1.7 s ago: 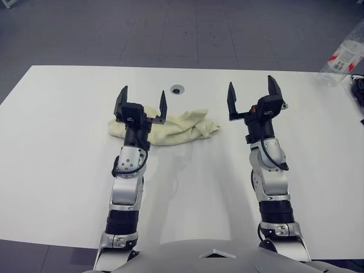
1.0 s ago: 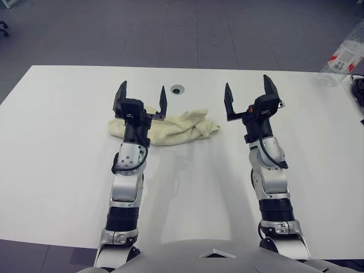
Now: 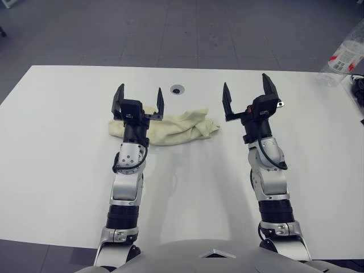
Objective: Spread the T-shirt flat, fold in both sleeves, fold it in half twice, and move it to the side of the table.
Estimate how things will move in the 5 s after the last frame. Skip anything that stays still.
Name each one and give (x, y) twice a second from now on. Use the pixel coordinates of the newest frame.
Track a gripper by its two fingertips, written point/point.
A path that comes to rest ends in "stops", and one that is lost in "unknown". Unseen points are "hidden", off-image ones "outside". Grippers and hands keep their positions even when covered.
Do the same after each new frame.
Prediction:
pale yellow T-shirt: (164, 127) (164, 127) (165, 127) (167, 129) (183, 143) (205, 174) (209, 185) (212, 192) stops
left gripper: (123, 84)/(160, 87) (116, 88)/(148, 96) (108, 93)/(137, 105) (106, 97)/(131, 114) (133, 106)/(152, 128) (162, 139)/(179, 163) (165, 145)/(183, 170) (162, 126)/(181, 154) (171, 119)/(182, 150) (196, 161)/(195, 190) (194, 169)/(194, 195)
right gripper: (225, 82)/(263, 73) (223, 83)/(261, 74) (221, 84)/(258, 75) (221, 83)/(258, 76) (232, 78)/(269, 75) (249, 69)/(287, 71) (250, 69)/(288, 71) (252, 67)/(289, 70) (249, 67)/(287, 69) (243, 68)/(281, 69) (240, 67)/(279, 67)

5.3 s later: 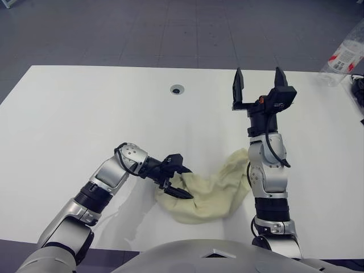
left gripper: (193, 173)/(194, 197) (194, 178)/(196, 189) (195, 177)/(197, 192) (195, 177)/(197, 194) (202, 175)/(202, 196) (205, 180)/(204, 194) (203, 183)/(202, 186) (202, 176)/(201, 177) (200, 183)/(199, 185) (214, 224)/(213, 227) (220, 221)/(219, 225)
right gripper: (238, 67)/(278, 67) (238, 66)/(277, 65) (237, 66)/(276, 65) (236, 66)/(276, 65) (235, 68)/(274, 65) (233, 68)/(273, 65) (233, 68)/(273, 65) (231, 68)/(272, 64) (242, 65)/(283, 60) (224, 129)/(243, 95) (222, 166)/(215, 133)

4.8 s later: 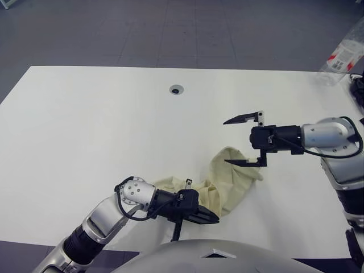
pale yellow T-shirt: (212, 188) (212, 188) (212, 189) (212, 189) (213, 190) (217, 191) (221, 196) (213, 189) (206, 138) (203, 109) (199, 100)
left gripper: (220, 219)/(219, 222) (220, 225)/(220, 229) (220, 226)/(220, 229) (220, 226)/(220, 229) (216, 224)/(216, 227) (198, 211)/(198, 214) (191, 218)/(190, 221) (196, 217)/(196, 220) (185, 144)/(186, 147) (178, 101)/(180, 102) (177, 82)/(179, 84)
right gripper: (224, 160)/(223, 123) (220, 175)/(204, 147) (219, 179)/(207, 161) (218, 182)/(211, 172) (222, 181)/(220, 178) (242, 202)/(240, 198) (255, 229)/(253, 224) (227, 221)/(225, 216) (211, 150)/(211, 147) (220, 104)/(220, 101) (228, 82)/(229, 78)

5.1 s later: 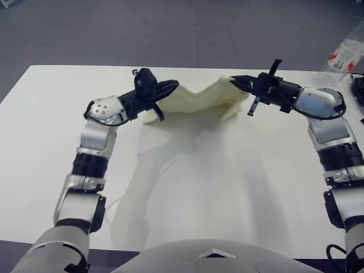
pale yellow T-shirt: (198, 100) (196, 173) (197, 179) (197, 182) (197, 184) (198, 185) (200, 185) stops
left gripper: (177, 81)/(179, 84) (175, 220)/(174, 222) (181, 222)/(181, 226) (176, 184)/(184, 195) (171, 147)/(187, 163) (169, 131)/(187, 149) (168, 129)/(186, 147) stops
right gripper: (230, 81)/(230, 77) (247, 220)/(245, 215) (244, 234)/(241, 230) (252, 218)/(249, 202) (259, 202)/(258, 174) (268, 194)/(268, 162) (278, 192)/(279, 159) (285, 199)/(285, 165) (283, 205)/(278, 170) (275, 191)/(276, 159) (275, 173)/(287, 143)

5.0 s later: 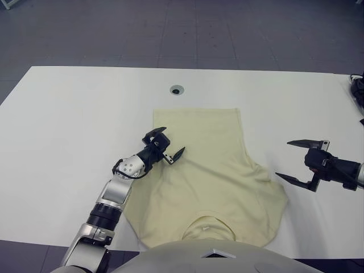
left gripper: (167, 127)/(185, 147) (166, 127)/(185, 146) (165, 127)/(184, 145) (164, 126)/(184, 145) (167, 121)/(188, 140) (180, 104)/(204, 130) (202, 129)/(222, 155) (211, 139)/(228, 166) (209, 139)/(226, 165) (208, 139)/(225, 165) (164, 89)/(191, 110)
right gripper: (275, 173)/(287, 143) (278, 191)/(281, 160) (283, 192)/(277, 160) (307, 185)/(295, 154) (296, 190)/(286, 158) (285, 198)/(278, 165) (278, 189)/(275, 156) (276, 180)/(276, 145) (274, 171)/(280, 138) (280, 154)/(290, 120) (278, 184)/(274, 152)

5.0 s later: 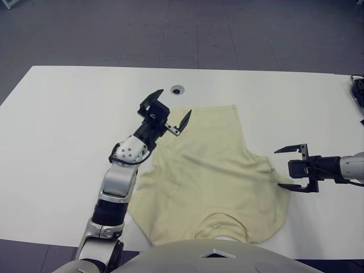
pale yellow T-shirt: (204, 180) (211, 184) (212, 184) (212, 184) (209, 176) (207, 168) stops
left gripper: (164, 89)/(191, 110) (138, 77)/(170, 96) (151, 99)/(176, 122) (137, 91)/(166, 111) (131, 89)/(162, 104) (134, 88)/(164, 103) (129, 85)/(160, 101) (123, 130)/(140, 160) (117, 154)/(118, 186) (124, 152)/(125, 183) (131, 149)/(131, 180)
right gripper: (278, 184)/(274, 152) (273, 185)/(270, 152) (237, 146)/(245, 116) (196, 133)/(209, 108) (185, 135)/(195, 110) (184, 129)/(196, 105) (193, 100)/(212, 73) (262, 85)/(300, 74) (255, 86)/(293, 76) (249, 87)/(286, 73) (242, 87)/(278, 70)

